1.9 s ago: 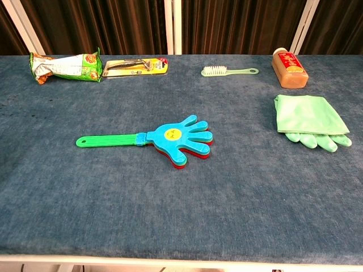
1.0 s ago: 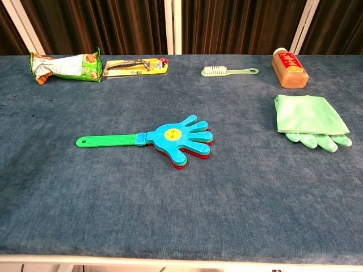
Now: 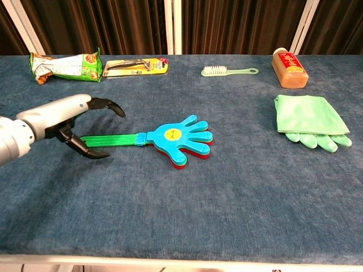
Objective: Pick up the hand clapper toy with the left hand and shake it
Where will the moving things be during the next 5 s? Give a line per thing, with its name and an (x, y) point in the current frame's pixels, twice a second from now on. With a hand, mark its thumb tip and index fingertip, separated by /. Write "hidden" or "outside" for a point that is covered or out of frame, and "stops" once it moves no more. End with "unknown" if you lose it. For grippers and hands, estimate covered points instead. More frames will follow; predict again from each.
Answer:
blue hand clapper toy with green handle: (157, 139) (157, 139) (157, 139) (151, 135) (147, 127) (149, 129) (149, 124) (150, 123) (150, 122) (152, 112) (131, 31)
left robot hand: (108, 155)/(124, 116) (124, 152)/(133, 128) (124, 144)/(128, 130) (119, 139)/(123, 123) (114, 137)/(123, 120) (113, 137)/(126, 117) (107, 134)/(106, 111) (108, 132)/(110, 112) (122, 134)/(125, 113) (126, 123)/(123, 102) (106, 91)/(118, 83)

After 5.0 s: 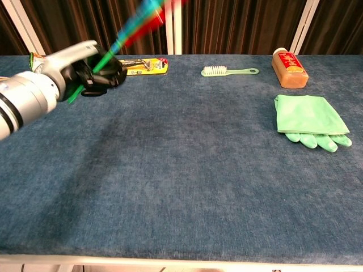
blue hand clapper toy with green handle: (131, 31) (94, 10) (120, 70) (89, 4) (30, 3) (110, 79) (100, 27) (64, 12) (112, 64) (135, 94) (141, 115)
left robot hand: (106, 91)/(118, 83) (86, 63)/(99, 55) (84, 91)/(95, 79) (75, 54)/(81, 41) (39, 2)/(45, 1) (76, 90)/(88, 81) (84, 72)/(95, 61) (79, 19)/(73, 22) (88, 78)/(95, 72) (97, 109)/(109, 99) (93, 113)/(108, 79)

